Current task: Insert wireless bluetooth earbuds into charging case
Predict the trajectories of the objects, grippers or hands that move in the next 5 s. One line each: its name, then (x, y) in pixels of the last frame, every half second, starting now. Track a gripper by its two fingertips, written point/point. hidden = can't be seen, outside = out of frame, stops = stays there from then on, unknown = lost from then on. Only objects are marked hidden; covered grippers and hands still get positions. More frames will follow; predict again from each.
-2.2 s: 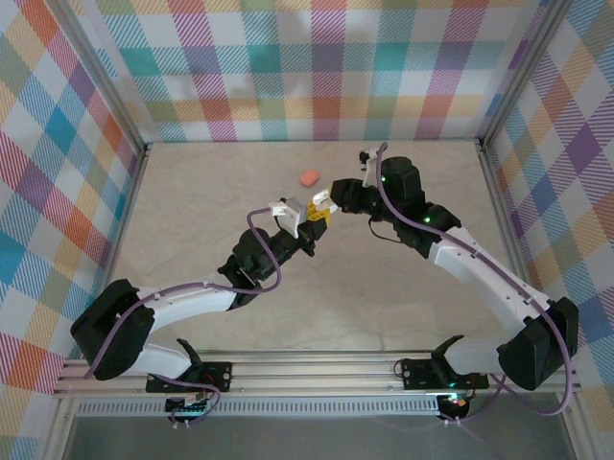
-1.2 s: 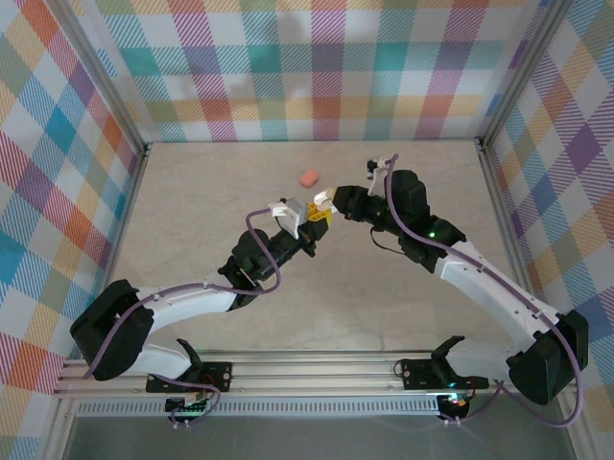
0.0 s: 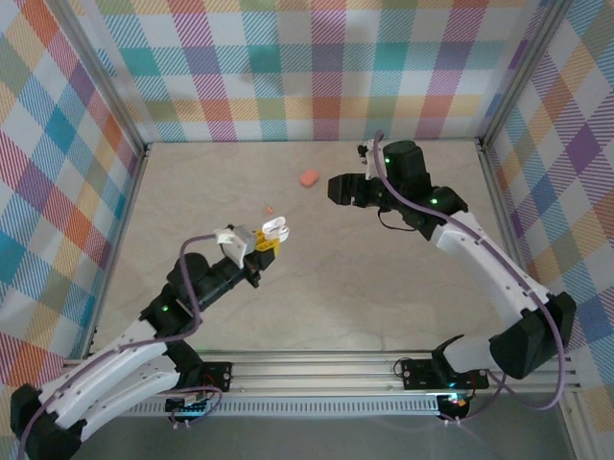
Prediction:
white charging case: (275, 230) (225, 257) (226, 263) (226, 263) (225, 264) (225, 265) (229, 266) (247, 268) (265, 269) (293, 250) (307, 222)
robot's left gripper: (271, 235)/(274, 238) (221, 263)/(225, 266) (222, 269)/(226, 272) (221, 270)/(225, 273) (220, 271)/(224, 274) (221, 272)/(225, 274) (220, 272)/(224, 275) (225, 275)/(229, 278) (260, 273)/(263, 277) (289, 252)/(292, 256) (304, 226)/(307, 229)
robot's right gripper: (328, 186)/(347, 184) (278, 237)/(293, 235) (262, 252)/(276, 247) (260, 256)/(274, 251) (257, 259)/(270, 254) (257, 260)/(268, 256) (259, 260)/(268, 256) (270, 257)/(277, 254) (299, 228)/(305, 227) (316, 207)/(322, 206) (320, 192)/(326, 191)

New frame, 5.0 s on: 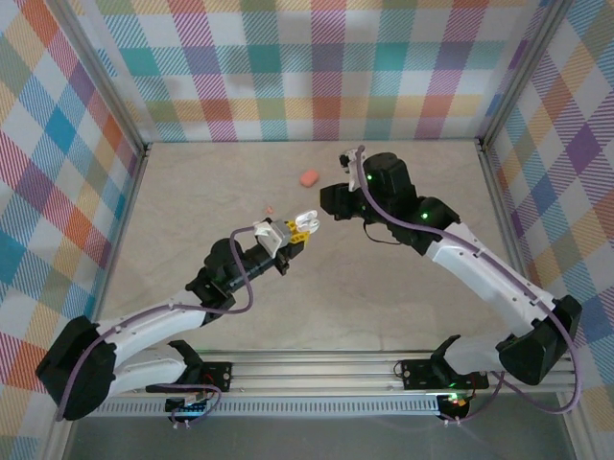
white charging case: (307, 222) (312, 200) (309, 198) (308, 195) (308, 196) (308, 196) (309, 196) (310, 200) (313, 210) (314, 216) (315, 217)
robot's left gripper: (304, 226)/(307, 229) (311, 206)/(315, 209) (310, 203)/(313, 206) (309, 201)/(312, 204) (309, 200)/(312, 203) (309, 200)/(313, 203) (309, 201)/(313, 204) (310, 203)/(313, 206) (310, 212)/(313, 216) (312, 221)/(315, 225) (312, 221)/(315, 224)
robot's right gripper: (321, 192)/(327, 191) (315, 192)/(320, 191) (309, 193)/(313, 192) (306, 192)/(310, 191) (305, 189)/(310, 188) (306, 192)/(310, 190) (304, 196)/(311, 191) (303, 197)/(313, 191) (316, 184)/(329, 175) (316, 206)/(324, 198) (316, 217)/(323, 208)

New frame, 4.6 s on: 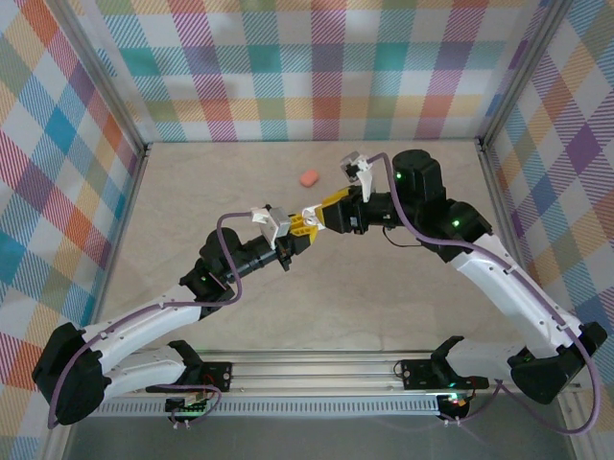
robot's right gripper: (316, 210)/(323, 202) (316, 220)/(324, 210) (313, 222)/(321, 211) (314, 220)/(321, 209) (311, 221)/(320, 207) (322, 207)/(330, 197) (336, 211)/(341, 208) (331, 217)/(335, 215) (325, 218)/(328, 215) (325, 216)/(333, 213) (318, 218)/(324, 216)

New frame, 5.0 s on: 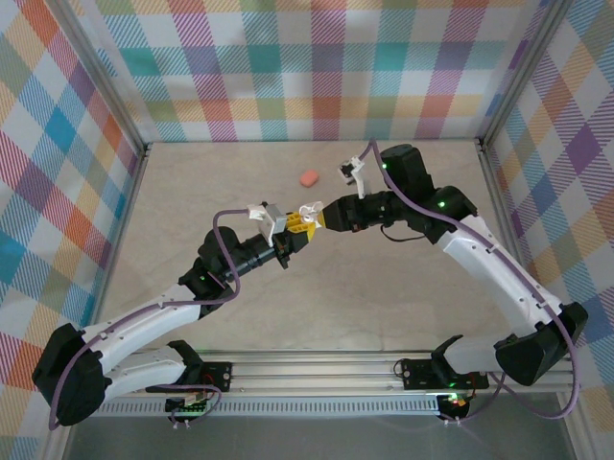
white charging case: (313, 215) (311, 214) (310, 213) (310, 213) (310, 213) (310, 214) (308, 215) (308, 216) (310, 218) (319, 225) (327, 228)
white earbud: (317, 214) (316, 213) (315, 212) (314, 212) (314, 212) hidden hidden hidden hidden (325, 225) (334, 230)
robot's left gripper: (309, 218)/(312, 221) (309, 218)/(312, 221) (309, 218)/(312, 221) (307, 217)/(310, 220) (308, 219)/(311, 222) (309, 220)/(311, 223) (307, 221)/(310, 224) (306, 221)/(309, 225) (306, 221)/(309, 225) (317, 233)/(318, 238) (324, 231)/(326, 236)
robot's right gripper: (318, 218)/(324, 216) (314, 218)/(320, 216) (314, 212)/(318, 211) (314, 218)/(318, 216) (309, 224)/(311, 222) (306, 224)/(308, 223) (309, 221)/(311, 220) (308, 222)/(310, 220) (312, 211)/(316, 207) (316, 196)/(324, 193) (310, 216)/(318, 213)

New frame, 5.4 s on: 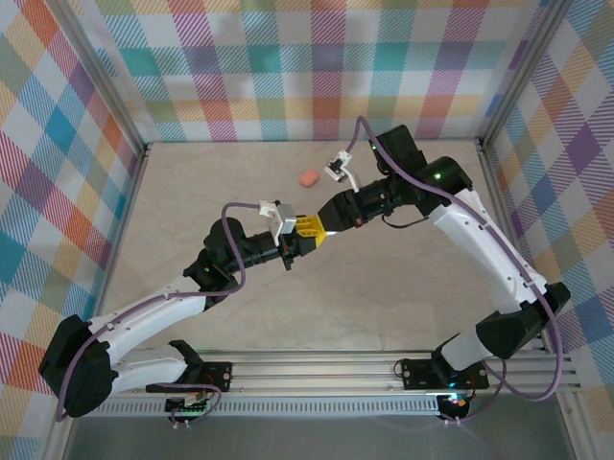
white charging case: (326, 224) (316, 220) (315, 211) (320, 208) (323, 207) (349, 207) (371, 240) (376, 247) stops
robot's left gripper: (321, 224)/(323, 228) (310, 220)/(312, 223) (308, 210)/(311, 213) (319, 208)/(321, 209) (317, 205)/(320, 207) (290, 203)/(317, 215) (273, 210)/(304, 224) (277, 219)/(307, 232) (271, 212)/(303, 222) (239, 224)/(273, 225) (255, 220)/(285, 219)
robot's right gripper: (313, 225)/(319, 221) (339, 221)/(348, 215) (330, 209)/(332, 206) (328, 209)/(329, 207) (326, 208)/(326, 207) (350, 199)/(352, 200) (370, 247)/(373, 251) (379, 246)/(387, 251) (387, 222)/(400, 226) (325, 176)/(346, 173) (315, 178)/(336, 175)

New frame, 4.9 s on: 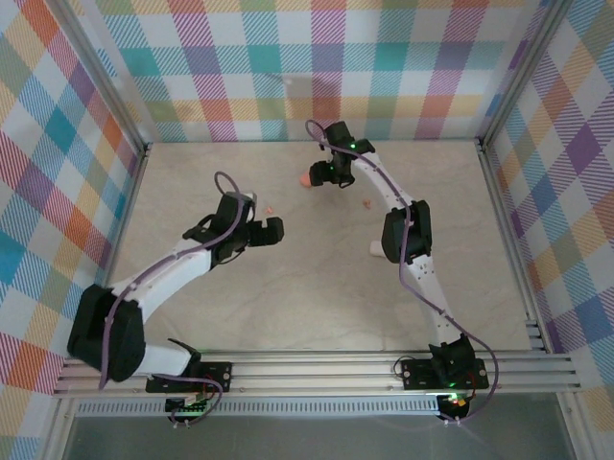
pink charging case: (309, 177) hidden hidden hidden (315, 202) (321, 212) (331, 229) (333, 233) (328, 227) (323, 227) (331, 218)
robot's left gripper: (246, 228)/(278, 227) (292, 183)/(316, 182) (300, 172)/(323, 176) (305, 178)/(320, 182) (311, 187)/(320, 190) (315, 234)/(322, 239) (326, 232)/(332, 242) (329, 233)/(334, 243) (323, 224)/(328, 235) (314, 221)/(325, 241) (288, 203)/(318, 218)
robot's right gripper: (316, 179)/(337, 175) (329, 168)/(351, 167) (348, 179)/(370, 178) (347, 177)/(364, 177) (345, 183)/(362, 185) (348, 210)/(358, 216) (337, 228)/(346, 234) (334, 233)/(341, 236) (327, 222)/(333, 227) (324, 223)/(326, 224) (333, 213)/(335, 212)

